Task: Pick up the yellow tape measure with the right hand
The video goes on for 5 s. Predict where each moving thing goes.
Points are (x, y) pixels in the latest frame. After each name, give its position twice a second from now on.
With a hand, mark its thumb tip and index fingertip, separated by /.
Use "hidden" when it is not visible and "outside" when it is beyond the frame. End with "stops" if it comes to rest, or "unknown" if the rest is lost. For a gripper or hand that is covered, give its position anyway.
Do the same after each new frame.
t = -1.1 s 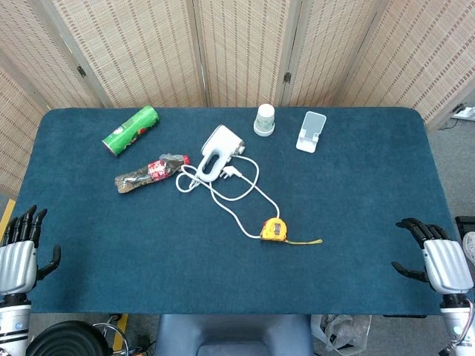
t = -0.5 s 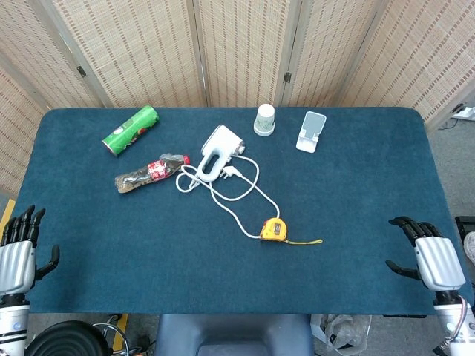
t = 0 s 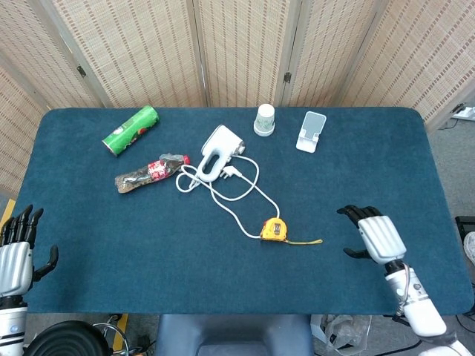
yellow tape measure: (274, 230) (274, 230) (274, 230) (274, 228) (271, 224) (254, 210) (234, 206) (225, 202) (221, 202) (219, 205) (221, 207)
left robot hand: (55, 245)/(42, 209) (54, 248)/(42, 211) (55, 248)/(43, 211) (60, 245)/(49, 207) (75, 238)/(66, 199) (136, 218)/(133, 180) (179, 216)/(174, 174) (202, 217)/(199, 177) (212, 219)/(208, 180) stops
right robot hand: (344, 250)/(337, 211) (298, 241)/(287, 208) (280, 240)/(266, 210) (277, 240)/(265, 212) (274, 236)/(265, 211) (258, 223)/(246, 196) (238, 220)/(227, 192) (228, 216)/(219, 189) (223, 216)/(215, 188) (221, 219)/(213, 191) (223, 220)/(216, 193)

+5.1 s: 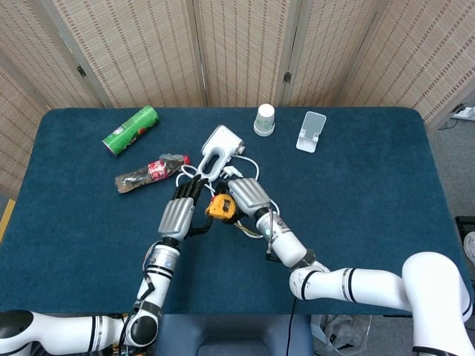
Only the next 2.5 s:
yellow tape measure: (221, 207) (223, 208) (225, 208) (228, 206) (237, 204) (264, 204)
left robot hand: (211, 217)/(207, 179) (207, 213)/(201, 177) (203, 210)/(203, 189) (201, 208)/(203, 202) (187, 202)/(189, 197) (161, 194)/(159, 186)
right robot hand: (223, 220)/(216, 193) (225, 221)/(218, 194) (227, 221)/(220, 194) (230, 220)/(223, 192) (240, 218)/(232, 190) (268, 218)/(259, 190)

